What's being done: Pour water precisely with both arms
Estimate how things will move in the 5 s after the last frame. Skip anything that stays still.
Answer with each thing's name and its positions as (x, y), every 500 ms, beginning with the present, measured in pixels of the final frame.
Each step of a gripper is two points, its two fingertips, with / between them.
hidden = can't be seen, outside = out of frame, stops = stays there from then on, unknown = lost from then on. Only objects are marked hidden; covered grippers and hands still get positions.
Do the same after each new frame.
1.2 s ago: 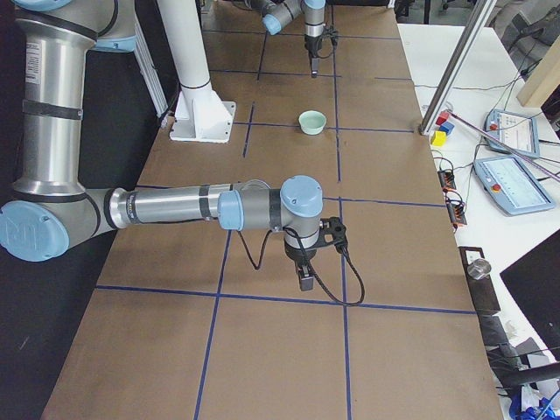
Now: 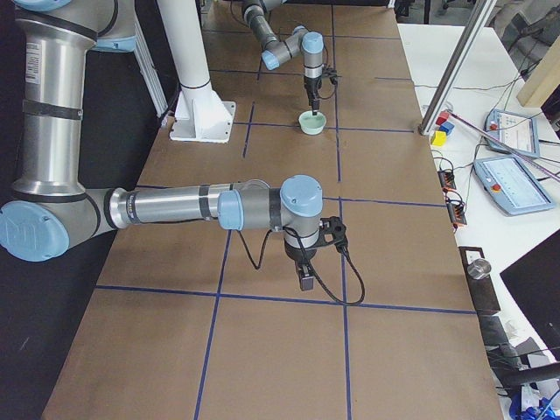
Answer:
pale green bowl: (312, 123) (312, 123) (313, 121) (316, 116) (319, 110) (324, 87) (328, 61) (323, 48) (318, 40) (315, 42) (313, 44)
robot's left gripper: (311, 105)/(315, 115) (311, 111)/(312, 116) (310, 114)/(310, 115) (311, 114)/(311, 114) (317, 106)/(317, 106) (321, 82)/(321, 83) (328, 54)/(328, 54) (326, 36)/(326, 36) (319, 36)/(319, 36) (315, 37)/(315, 37) (315, 38)/(315, 38)

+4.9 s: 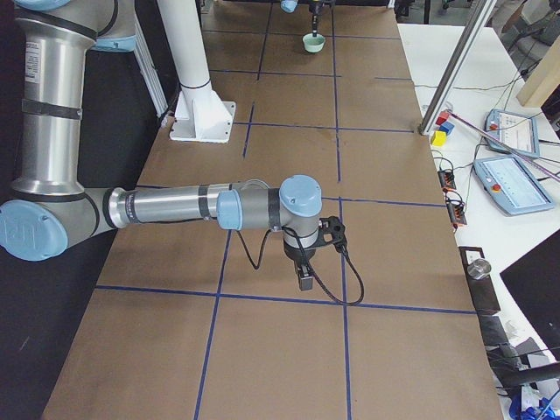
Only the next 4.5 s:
robot's left gripper: (315, 38)/(315, 38) (315, 41)/(315, 41) (313, 44)/(313, 46) (316, 39)/(314, 43) (321, 28)/(319, 32) (324, 6)/(320, 12) outside outside stops
robot's right gripper: (296, 257)/(303, 286) (296, 257)/(303, 287) (295, 257)/(303, 287) (295, 257)/(303, 286) (295, 257)/(303, 287) (296, 257)/(303, 287) (298, 256)/(305, 285) (295, 260)/(302, 289) (293, 267)/(298, 297) (292, 270)/(297, 300)

